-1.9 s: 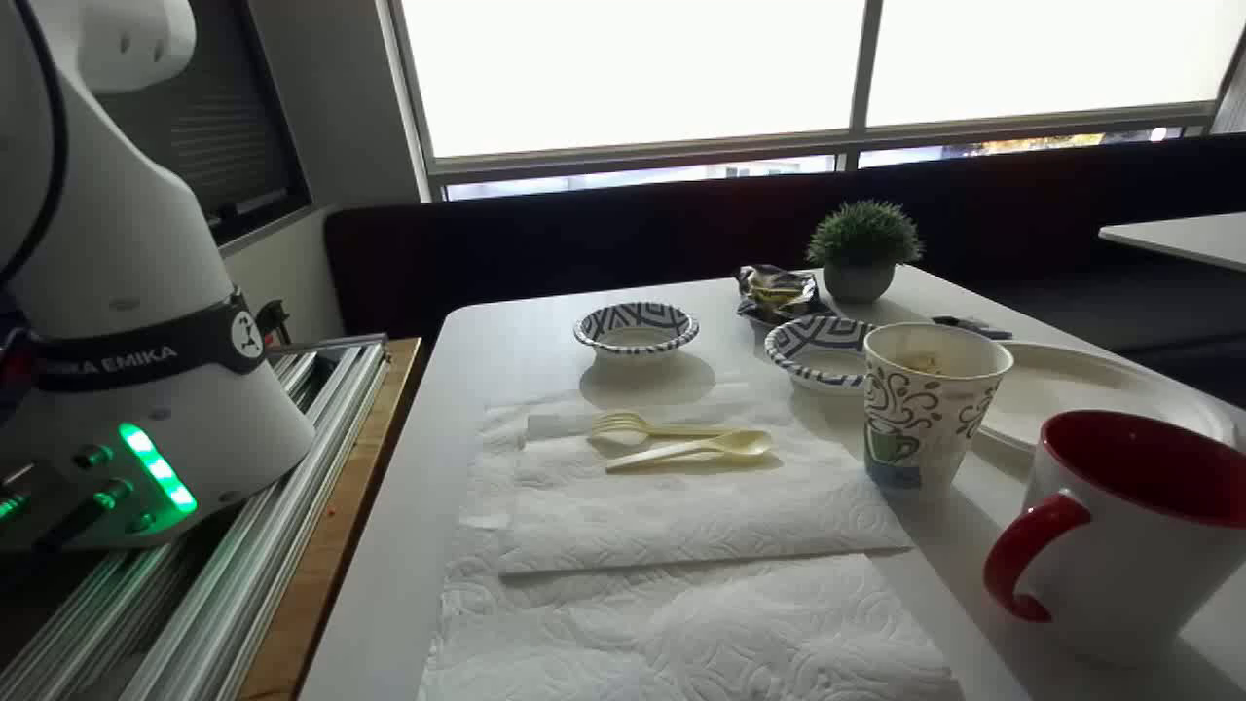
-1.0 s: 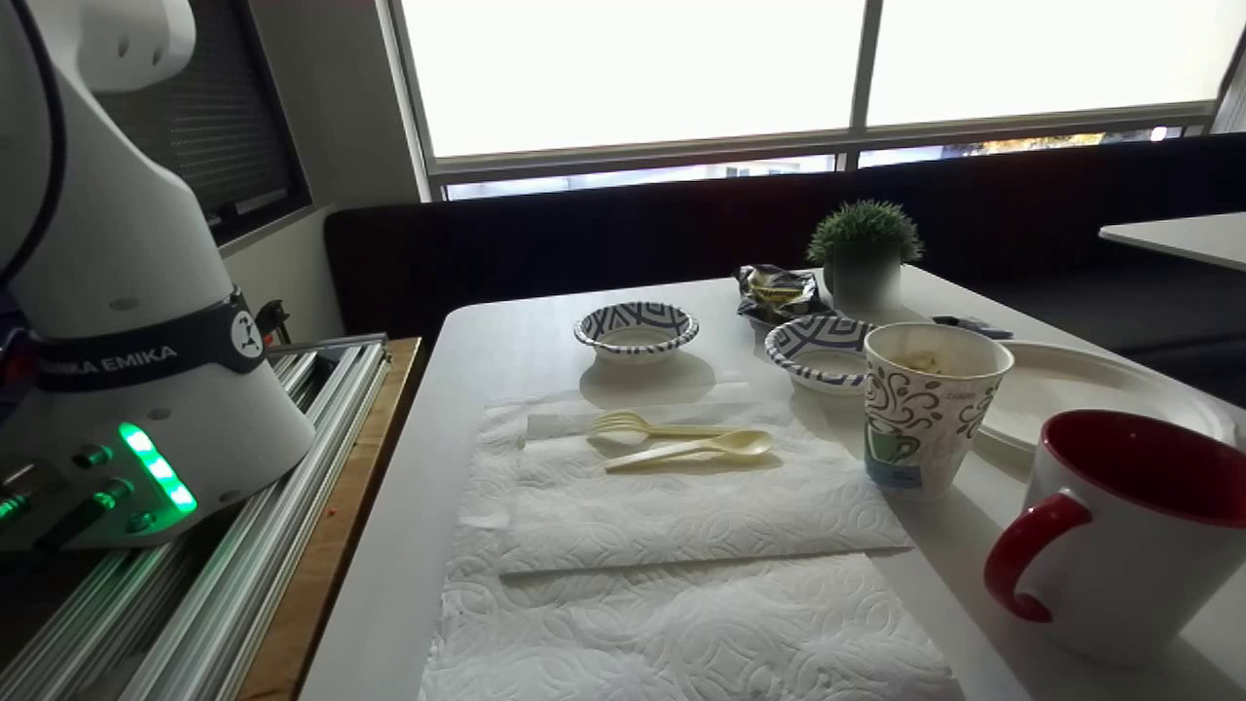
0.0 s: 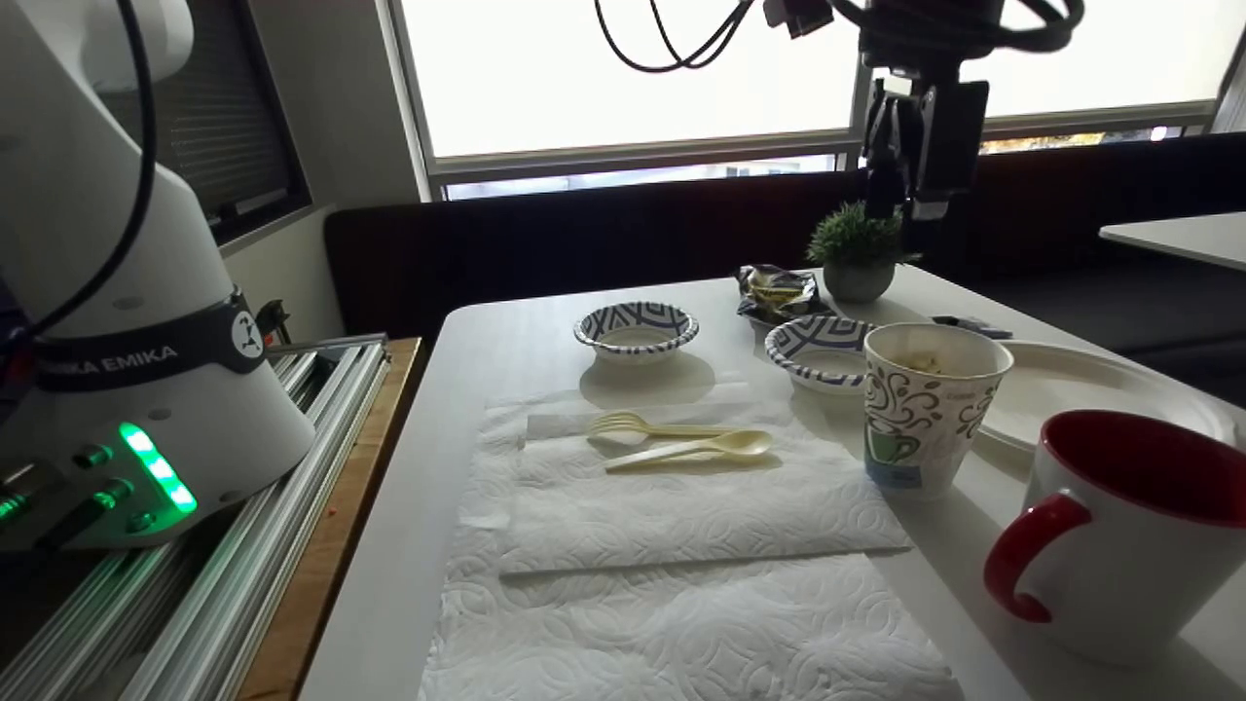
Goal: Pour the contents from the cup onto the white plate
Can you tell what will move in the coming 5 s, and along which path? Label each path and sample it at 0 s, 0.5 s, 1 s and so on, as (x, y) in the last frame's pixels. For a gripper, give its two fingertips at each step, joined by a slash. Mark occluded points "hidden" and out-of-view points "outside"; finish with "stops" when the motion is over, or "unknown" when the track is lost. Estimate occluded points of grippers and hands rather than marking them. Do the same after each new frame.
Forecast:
patterned paper cup: (931, 409) (931, 409) (933, 409) (935, 409) (947, 392) (945, 300) (921, 221) (927, 232) (982, 210) (1002, 209) (1005, 223)
popcorn and dark snack mix: (925, 405) (925, 405) (927, 406) (929, 407) (941, 392) (937, 305) (913, 229) (920, 241) (969, 220) (989, 220) (994, 234)
gripper: (915, 248)/(880, 217) (934, 315)/(906, 281) (934, 334)/(924, 320) (935, 346)/(926, 335) (939, 342)/(937, 341) (956, 236)/(955, 235) (925, 148)/(925, 147) (933, 180)/(932, 178) (1005, 165)/(1006, 162) (1024, 173)/(1024, 170) (1035, 202)/(1036, 198)

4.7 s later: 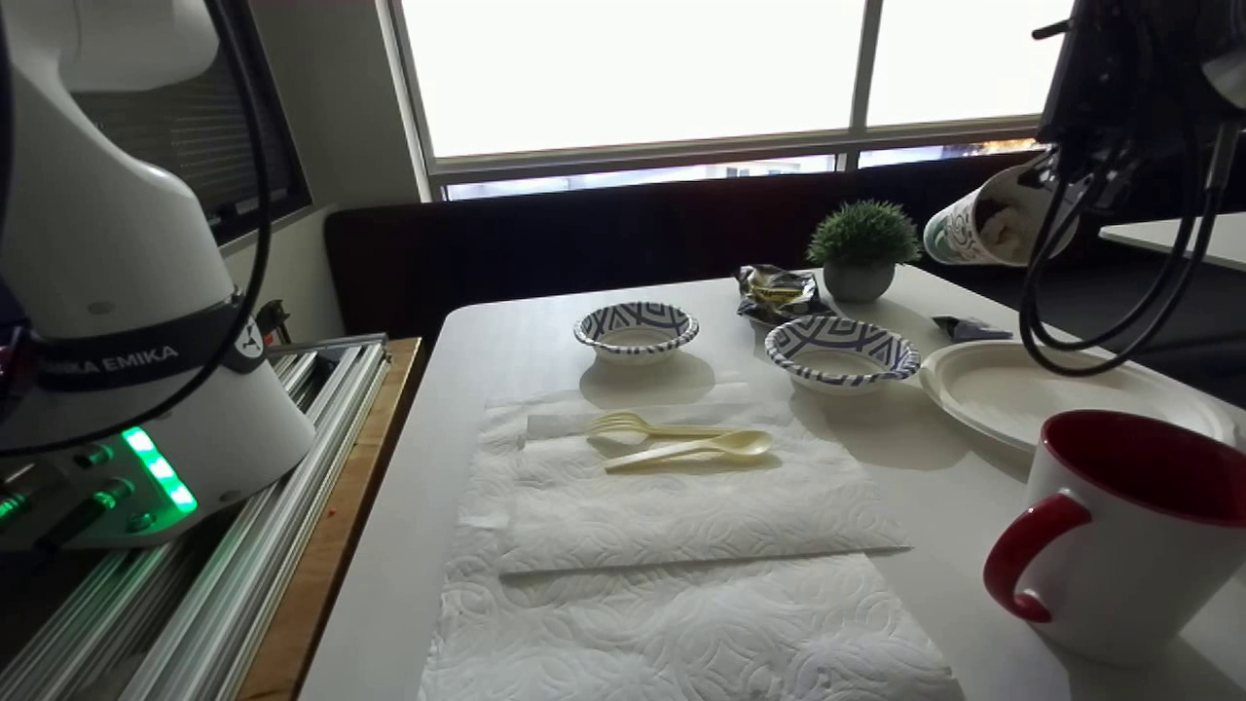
patterned paper cup: (1001, 216) (1008, 230) (1002, 233) (987, 226) (993, 225) (1005, 222) (1012, 223) (1022, 227) (1029, 229) (1032, 224) (1040, 214)
popcorn and dark snack mix: (989, 228) (998, 239) (993, 241) (980, 234) (990, 233) (1011, 234) (1027, 241) (1037, 247) (1044, 249) (1049, 246) (1058, 241)
gripper: (1025, 188)/(1026, 184) (1042, 206)/(1043, 203) (1023, 197)/(1024, 194) (1014, 196)/(1015, 192) (1021, 190)/(1022, 186) (1052, 189)/(1053, 185) (1044, 193)/(1045, 189) (1058, 198)/(1059, 194) (1062, 203)/(1063, 199) (1066, 196)/(1067, 192) (1073, 185)/(1074, 181)

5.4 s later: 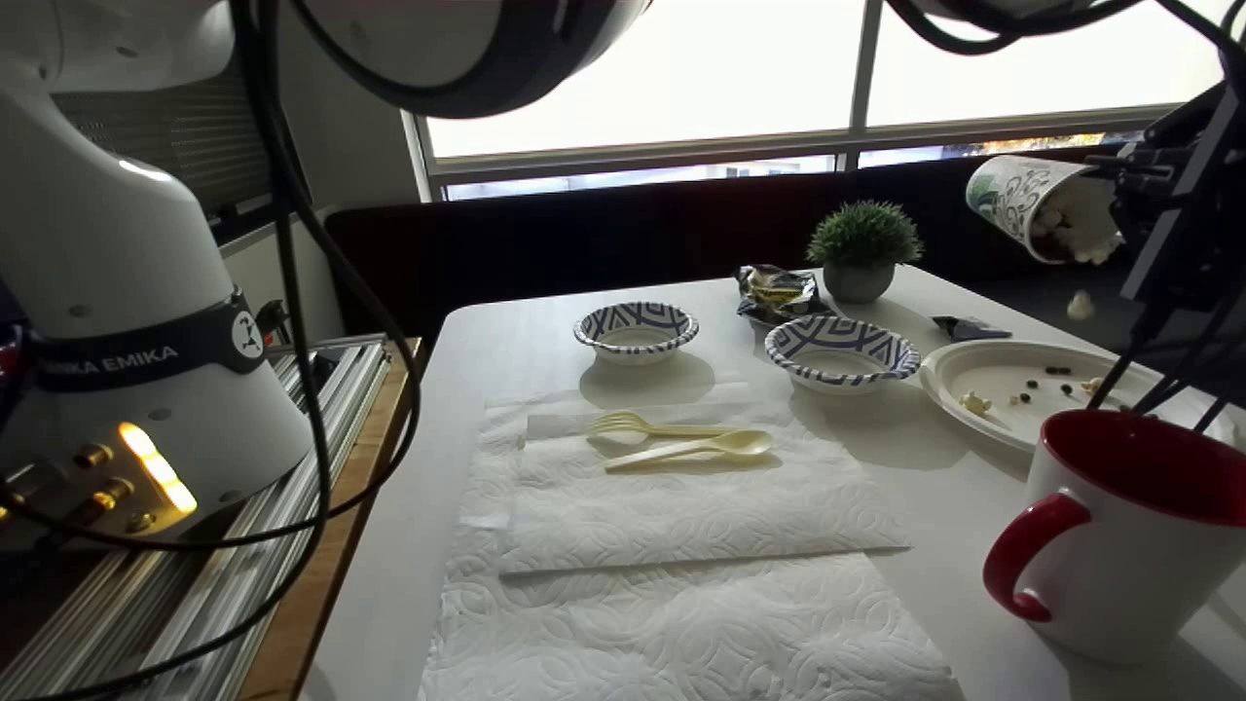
patterned paper cup: (1046, 206) (1050, 198) (1055, 195) (1066, 184) (1077, 171) (1086, 166) (1096, 160) (1107, 134) (1117, 112) (1112, 116) (1127, 86)
popcorn and dark snack mix: (1065, 238) (1047, 368) (1042, 388) (1042, 388) (1051, 389) (1061, 392) stops
gripper: (1083, 180)/(1085, 176) (1088, 172)/(1090, 168) (1095, 170)/(1097, 166) (1109, 161)/(1111, 157) (1126, 146)/(1129, 142) (1135, 146)/(1138, 142) (1146, 139)/(1149, 135) (1170, 80)/(1174, 75) (1172, 75)/(1176, 70) (1167, 82)/(1171, 78) (1184, 51)/(1188, 46)

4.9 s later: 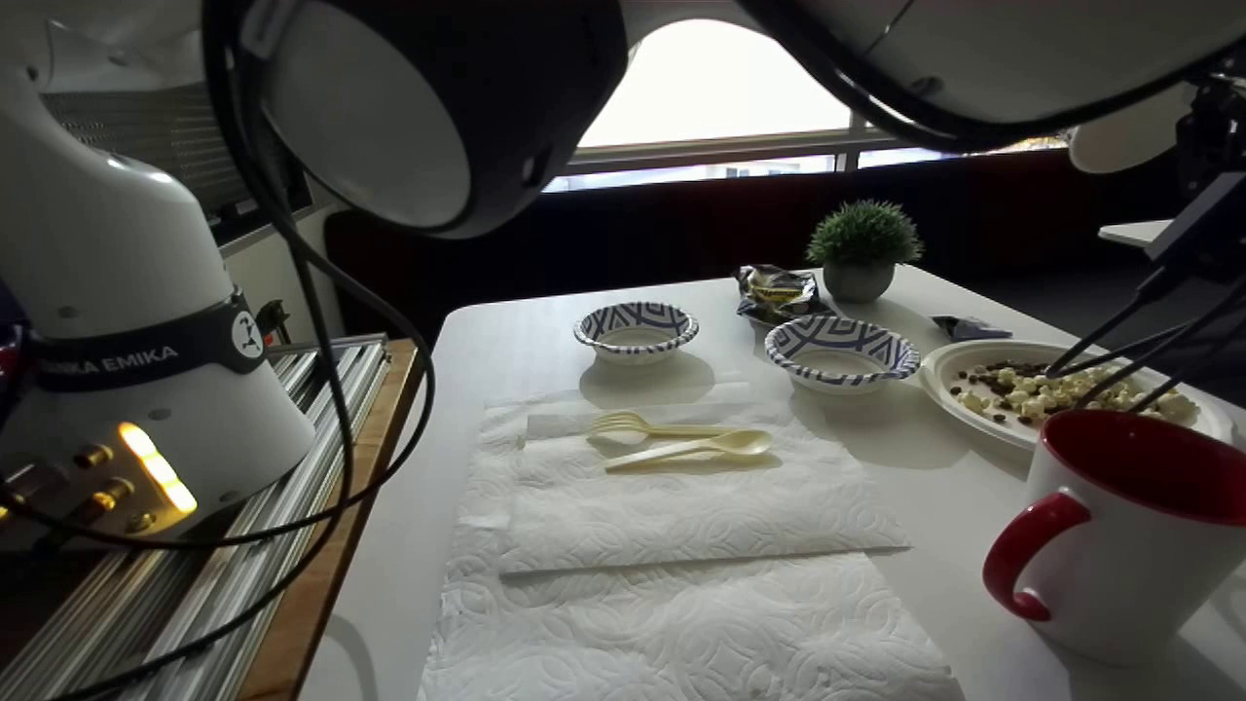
patterned paper cup: (1114, 113) (1165, 13) hidden (1137, 7) (1195, 86) (1225, 200) (1234, 306) hidden hidden hidden hidden
gripper: (1167, 78)/(1171, 73) outside outside outside outside outside outside outside outside outside outside

